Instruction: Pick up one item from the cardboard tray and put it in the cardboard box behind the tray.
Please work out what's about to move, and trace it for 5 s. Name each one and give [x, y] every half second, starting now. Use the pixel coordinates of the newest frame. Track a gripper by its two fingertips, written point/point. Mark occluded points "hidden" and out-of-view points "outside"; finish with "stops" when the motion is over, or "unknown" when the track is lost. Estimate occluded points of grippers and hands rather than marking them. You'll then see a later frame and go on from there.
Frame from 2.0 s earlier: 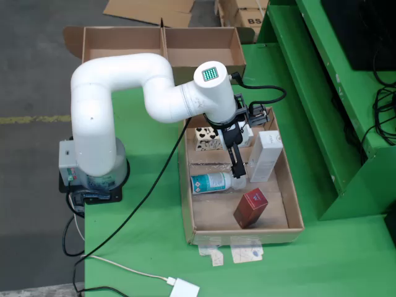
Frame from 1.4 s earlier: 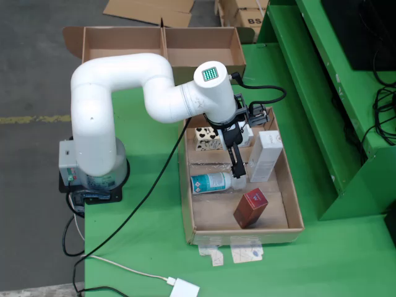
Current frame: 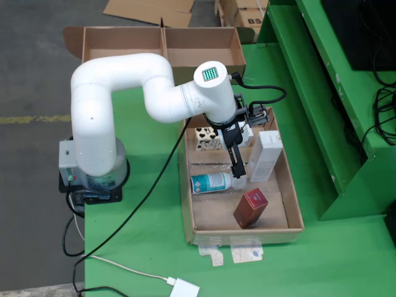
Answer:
black two-finger gripper: [238, 177]/[234, 141] [238, 177]/[234, 141] [240, 177]/[236, 141] [243, 177]/[238, 141] [246, 176]/[241, 140] [251, 179]/[247, 144] [261, 167]/[256, 132] [269, 157]/[263, 122] [270, 155]/[264, 121] [279, 157]/[272, 123] [299, 156]/[291, 122]

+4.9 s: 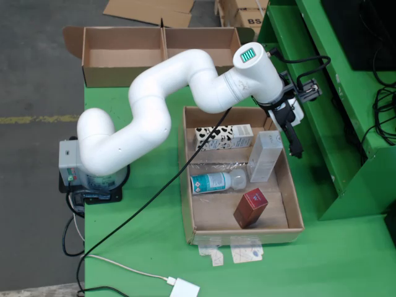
black two-finger gripper: [297, 157]/[289, 123] [308, 152]/[299, 118] [304, 149]/[296, 115] [294, 154]/[286, 120] [283, 159]/[276, 124] [281, 162]/[274, 128] [284, 165]/[278, 130] [282, 167]/[276, 133] [279, 170]/[273, 135] [275, 173]/[270, 138] [272, 174]/[267, 139]

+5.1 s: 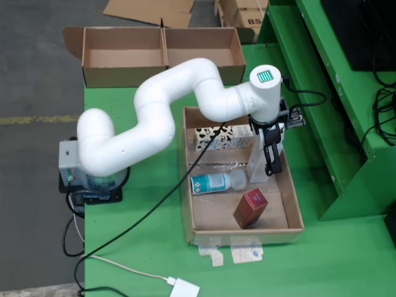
black two-finger gripper: [272, 174]/[267, 139] [273, 174]/[268, 139] [286, 168]/[279, 133] [286, 168]/[280, 133] [286, 168]/[280, 133] [286, 168]/[280, 133] [285, 166]/[280, 134] [283, 160]/[279, 139] [282, 158]/[278, 140] [282, 158]/[278, 140] [285, 154]/[281, 135]

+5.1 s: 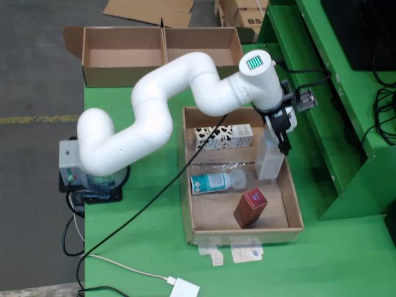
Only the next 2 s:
tall white carton: [272, 153] [293, 145] [296, 128] [287, 106] [277, 83]
black two-finger gripper: [286, 153]/[282, 134] [307, 141]/[302, 124] [310, 123]/[305, 106] [302, 100]/[295, 84] [293, 78]/[285, 63]

